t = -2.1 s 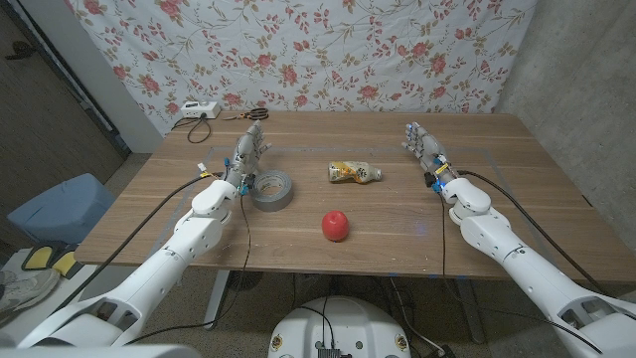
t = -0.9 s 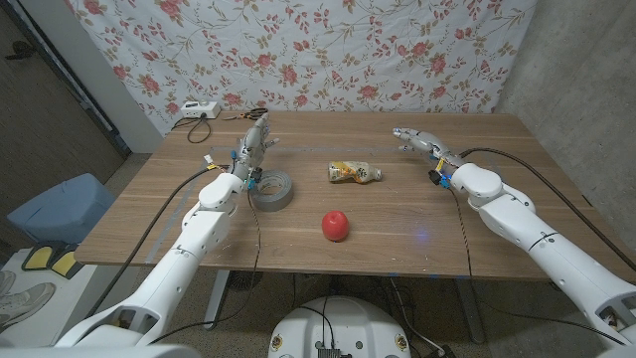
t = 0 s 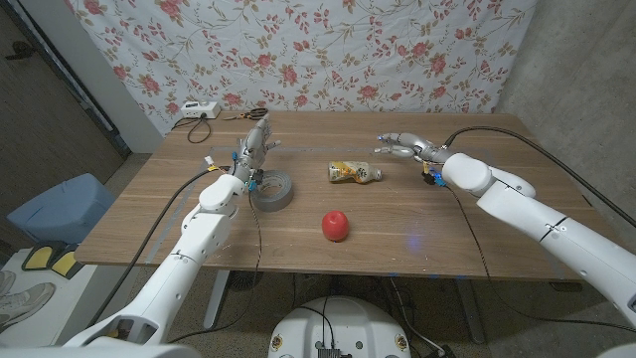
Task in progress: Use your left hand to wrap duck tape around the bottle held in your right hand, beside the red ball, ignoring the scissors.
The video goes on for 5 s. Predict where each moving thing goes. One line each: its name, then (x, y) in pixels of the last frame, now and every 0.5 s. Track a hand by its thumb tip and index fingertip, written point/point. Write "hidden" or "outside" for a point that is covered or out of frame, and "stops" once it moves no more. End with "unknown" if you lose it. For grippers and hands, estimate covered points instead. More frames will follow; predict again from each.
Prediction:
bottle with yellow label: (354, 172) (354, 172) (354, 172) (354, 172) (354, 172) (353, 172) (354, 170) (356, 169) (357, 166) (360, 156) (363, 149)
left hand: (280, 142)/(267, 114) (279, 144)/(267, 115) (277, 144)/(266, 116) (276, 144)/(264, 116) (275, 144)/(263, 115) (275, 143)/(264, 114) (277, 142)/(266, 113) (278, 142)/(269, 115) (279, 145)/(275, 118) (282, 147)/(288, 124) (291, 145)/(295, 131)
right hand: (374, 151)/(378, 138) (370, 161)/(371, 141) (366, 168)/(363, 147) (362, 172)/(358, 152) (358, 177)/(355, 157) (357, 180)/(355, 159) (357, 180)/(359, 159) (357, 181)/(363, 158) (358, 180)/(366, 155) (361, 171)/(370, 147) (364, 166)/(373, 140)

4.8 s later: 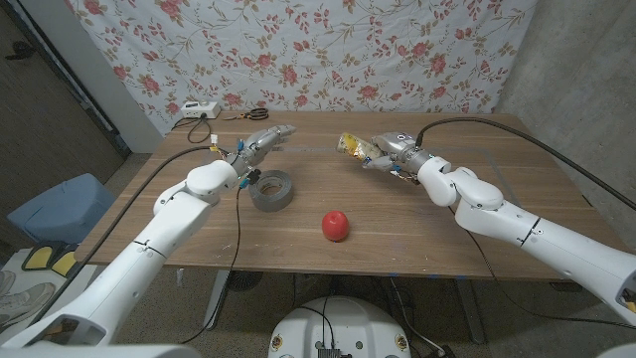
gray duct tape roll: (270, 190) (270, 190) (270, 190) (270, 190) (270, 190) (270, 190) (270, 190) (269, 189) (269, 189) (269, 187) (276, 175)
bottle with yellow label: (362, 150) (365, 148) (364, 147) (363, 146) (362, 144) (364, 144) (365, 143) (366, 141) (367, 140) stops
left hand: (283, 148)/(295, 128) (302, 141)/(294, 134) (300, 160)/(289, 151) (294, 172)/(283, 161) (289, 183)/(277, 170) (290, 190)/(275, 178) (289, 195)/(272, 182) (287, 196)/(270, 183) (285, 198)/(269, 184) (285, 195)/(268, 182) (295, 176)/(276, 170)
right hand: (363, 166)/(372, 141) (366, 165)/(375, 139) (366, 164)/(374, 138) (363, 163)/(373, 137) (362, 162)/(373, 135) (364, 161)/(374, 135) (365, 160)/(375, 134) (367, 159)/(377, 133) (369, 158)/(378, 132) (369, 156)/(378, 130) (369, 153)/(378, 127)

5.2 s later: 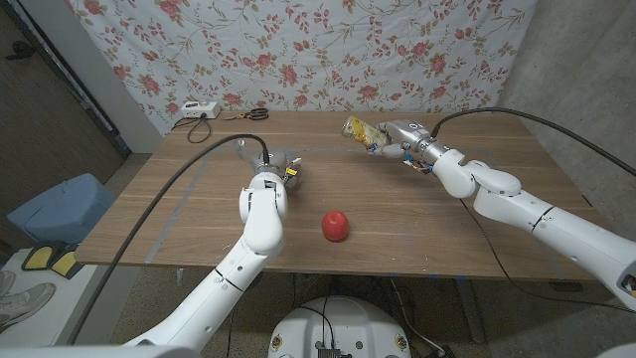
gray duct tape roll: (280, 170) (296, 153) (303, 124) (281, 84) (287, 69) (304, 66) (324, 66) (333, 65) (339, 60) (344, 57) (349, 55)
bottle with yellow label: (367, 134) (367, 131) (367, 128) (366, 128) (363, 129) (359, 131) (354, 133) (347, 134) (343, 136) stops
left hand: (300, 167)/(280, 165) (307, 161)/(295, 145) (319, 135)/(300, 120) (303, 95)/(279, 91) (306, 79)/(283, 73) (315, 69)/(298, 63) (321, 63)/(317, 54) (325, 56)/(328, 59) (331, 49)/(335, 55) (335, 46)/(341, 53) (339, 44)/(345, 51)
right hand: (369, 151)/(378, 125) (370, 148)/(378, 123) (371, 145)/(378, 120) (369, 145)/(377, 120) (366, 146)/(374, 120) (363, 147)/(370, 121) (359, 149)/(364, 123) (352, 150)/(356, 124) (347, 151)/(351, 125) stops

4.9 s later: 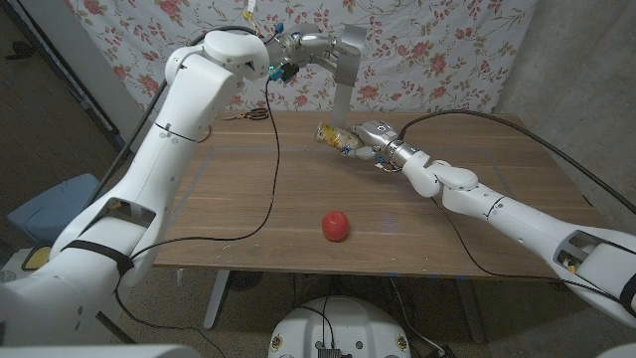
gray duct tape roll: (349, 55) (352, 58) (355, 62) (358, 66) (361, 71) (349, 86) (340, 74) (328, 53) (318, 37) (316, 31) (323, 31)
bottle with yellow label: (342, 139) (340, 136) (343, 129) (349, 119) (356, 109) (362, 94) (366, 88) (369, 88) (369, 93) (364, 101) (354, 112)
left hand: (339, 44)/(345, 51) (342, 47)/(348, 54) (344, 52)/(350, 56) (346, 58)/(352, 59) (348, 64)/(353, 62) (344, 82)/(345, 69) (340, 74)/(335, 58) (333, 58)/(322, 40) (327, 46)/(312, 26) (327, 39)/(310, 19) (333, 38)/(317, 18)
right hand: (347, 154)/(350, 128) (345, 151)/(349, 126) (348, 144)/(352, 120) (353, 134)/(359, 110) (359, 123)/(365, 100) (366, 108)/(373, 87) (369, 104)/(379, 81) (371, 106)/(382, 82) (371, 111)/(382, 87) (367, 120)/(378, 94) (357, 131)/(369, 103)

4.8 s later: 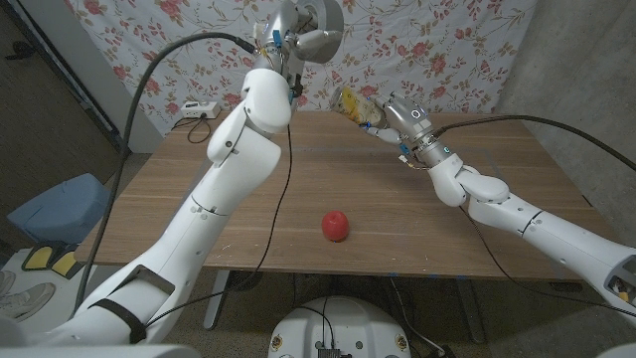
gray duct tape roll: (318, 28) (330, 35) (337, 40) (342, 45) (346, 46) (350, 58) (354, 70) (358, 76) (355, 83) (343, 89) (341, 100)
bottle with yellow label: (360, 108) (346, 116) (333, 117) (328, 118) (327, 120) (329, 117) (331, 114) (335, 107) (348, 95) (356, 88) (358, 84)
left hand: (330, 37)/(312, 17) (338, 39)/(325, 21) (343, 42)/(333, 27) (347, 44)/(338, 30) (351, 44)/(342, 31) (350, 53)/(345, 43) (350, 63)/(347, 55) (351, 68)/(351, 61) (343, 77)/(347, 70) (332, 88)/(336, 82) (331, 99)/(336, 95)
right hand: (362, 128)/(375, 100) (351, 135)/(360, 106) (338, 135)/(346, 106) (333, 135)/(339, 106) (332, 136)/(338, 109) (335, 133)/(340, 107) (337, 129)/(342, 104) (341, 123)/(347, 98) (353, 111)/(359, 87) (361, 104)/(368, 80) (361, 99)/(371, 75)

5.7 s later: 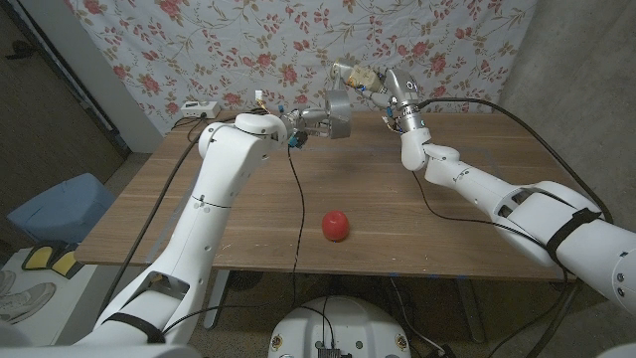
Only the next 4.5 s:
left hand: (329, 114)/(336, 113) (331, 115)/(338, 113) (333, 114)/(340, 113) (334, 112)/(341, 111) (333, 115)/(340, 112) (334, 117)/(339, 113) (332, 117)/(336, 111) (331, 113)/(330, 102) (334, 111)/(328, 97) (335, 111)/(329, 95)
right hand: (361, 92)/(377, 70) (364, 82)/(380, 65) (363, 74)/(380, 65) (365, 72)/(377, 78) (362, 77)/(368, 91) (371, 70)/(364, 91) (375, 72)/(364, 92) (376, 77)/(364, 95) (375, 81)/(365, 97) (375, 83)/(365, 98)

